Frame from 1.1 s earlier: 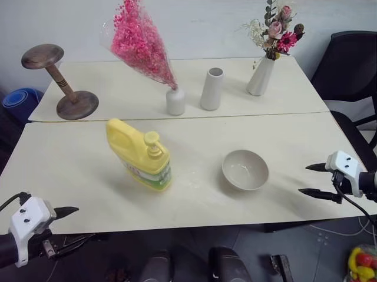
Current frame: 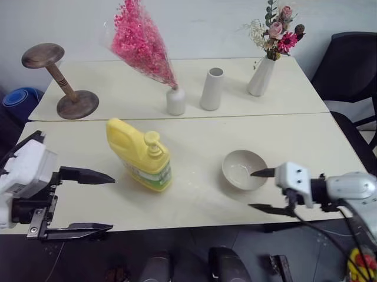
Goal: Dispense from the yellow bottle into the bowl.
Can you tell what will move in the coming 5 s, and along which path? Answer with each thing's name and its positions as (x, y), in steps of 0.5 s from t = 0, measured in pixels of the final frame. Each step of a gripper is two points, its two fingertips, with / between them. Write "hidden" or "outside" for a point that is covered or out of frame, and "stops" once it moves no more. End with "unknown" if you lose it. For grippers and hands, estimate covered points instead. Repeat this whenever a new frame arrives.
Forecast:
beige bowl: (245, 170) (245, 170) (242, 172) (219, 155) (194, 158) (194, 162) (194, 164) (197, 166) (205, 173) (205, 175) (203, 171)
left gripper: (115, 181)/(114, 226) (133, 174)/(125, 219) (136, 156)/(132, 200) (119, 100)/(121, 126) (143, 116)/(143, 119) (147, 128)/(146, 132) (150, 137)/(149, 139) (151, 140)/(150, 143) (151, 134)/(150, 137) (154, 132)/(153, 135) (154, 130)/(153, 133)
right gripper: (250, 175)/(247, 204) (234, 180)/(229, 196) (233, 185)/(229, 190) (220, 175)/(218, 183) (201, 178)/(201, 187) (203, 183)/(204, 192) (203, 186)/(205, 194) (205, 189)/(207, 196) (211, 192)/(212, 200) (213, 196)/(215, 203) (213, 192)/(214, 198)

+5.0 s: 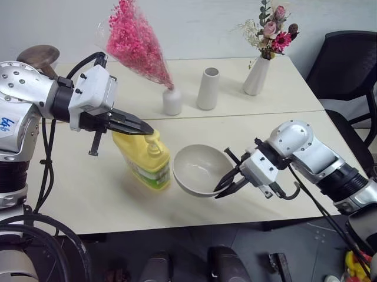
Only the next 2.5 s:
beige bowl: (203, 171) (182, 183) (191, 175) (195, 179) (186, 163) (220, 165)
left gripper: (154, 130)/(153, 133) (154, 130)/(153, 133) (154, 133)/(153, 136) (155, 136)/(154, 139) (142, 102)/(141, 122) (94, 115)/(98, 154)
right gripper: (213, 192)/(214, 198) (196, 209)/(199, 213) (203, 200)/(206, 204) (207, 205)/(211, 209) (197, 185)/(199, 191) (224, 182)/(224, 190)

